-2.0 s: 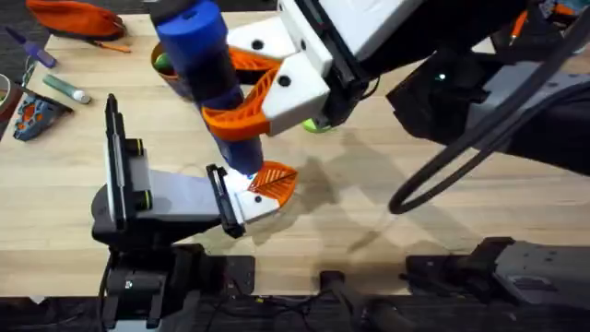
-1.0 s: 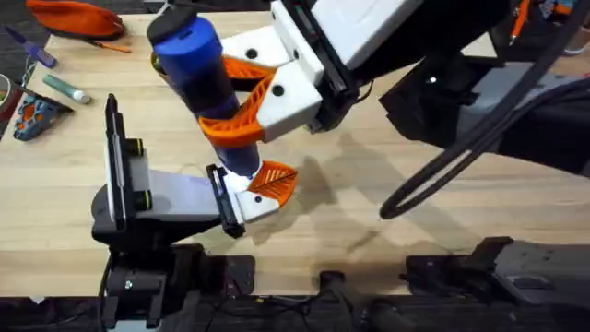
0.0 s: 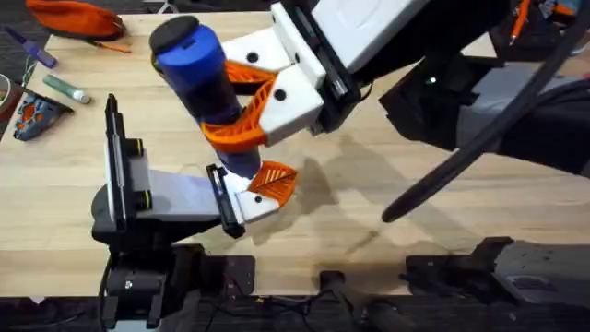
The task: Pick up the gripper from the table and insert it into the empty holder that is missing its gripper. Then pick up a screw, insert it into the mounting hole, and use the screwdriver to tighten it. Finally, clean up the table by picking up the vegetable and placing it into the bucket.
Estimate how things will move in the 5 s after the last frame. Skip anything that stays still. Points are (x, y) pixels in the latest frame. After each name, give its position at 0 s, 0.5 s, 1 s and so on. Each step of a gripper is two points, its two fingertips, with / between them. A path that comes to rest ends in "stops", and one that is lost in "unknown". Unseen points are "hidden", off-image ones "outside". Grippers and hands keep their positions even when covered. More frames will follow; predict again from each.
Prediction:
blue electric screwdriver: (209, 100) (207, 102) (205, 104) (205, 105) (205, 105) (205, 107) (203, 107) (198, 100) (183, 59) (180, 18) (232, 39)
right gripper: (193, 78)/(202, 125) (190, 81)/(199, 128) (188, 83)/(196, 130) (188, 84)/(195, 129) (187, 84)/(195, 129) (187, 85)/(195, 131) (185, 85)/(194, 131) (180, 76)/(188, 121) (146, 36)/(151, 58) (125, 0)/(129, 0) (194, 0)/(197, 22)

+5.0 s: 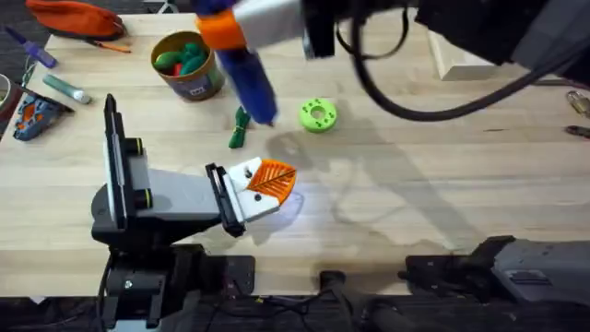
blue electric screwdriver: (232, 39) (326, 54) (420, 70) (415, 103) (407, 110) (401, 115) stops
left gripper: (295, 168)/(296, 171) (295, 168)/(296, 171) (295, 168)/(296, 171) (295, 168)/(296, 171) (295, 168)/(296, 171) (295, 168)/(296, 171) (289, 157)/(301, 180) (283, 146)/(305, 190) (252, 123)/(289, 166) (204, 94)/(259, 119) (186, 88)/(243, 102)
right gripper: (194, 0)/(197, 22) (294, 28)/(293, 50) (394, 55)/(389, 78) (398, 95)/(393, 114) (392, 102)/(386, 123) (393, 95)/(383, 147) (417, 61)/(397, 99) (442, 27)/(412, 51) (461, 9)/(427, 22) (476, 2)/(442, 6) (479, 0)/(445, 6)

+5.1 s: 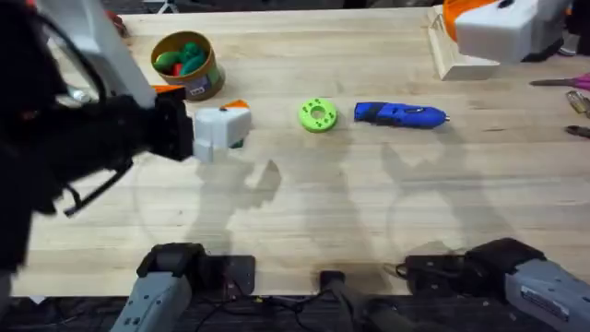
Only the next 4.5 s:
green toy vegetable bundle: (240, 127) (240, 127) (240, 127) (240, 127) (238, 127) hidden hidden hidden (189, 61) (188, 62)
left gripper: (184, 88)/(241, 101) (190, 108)/(245, 114) (202, 121)/(252, 126) (216, 130)/(260, 137) (227, 131)/(248, 136) (208, 87)/(218, 90) (187, 57)/(205, 61) (179, 58)/(208, 62) (169, 53)/(210, 57) (151, 26)/(207, 31)
right gripper: (479, 0)/(444, 7) (479, 0)/(444, 9) (479, 0)/(443, 9) (479, 0)/(443, 9) (478, 1)/(442, 13) (478, 1)/(442, 15) (478, 2)/(442, 16) (478, 2)/(442, 16) (480, 2)/(444, 15) (493, 0)/(456, 11)

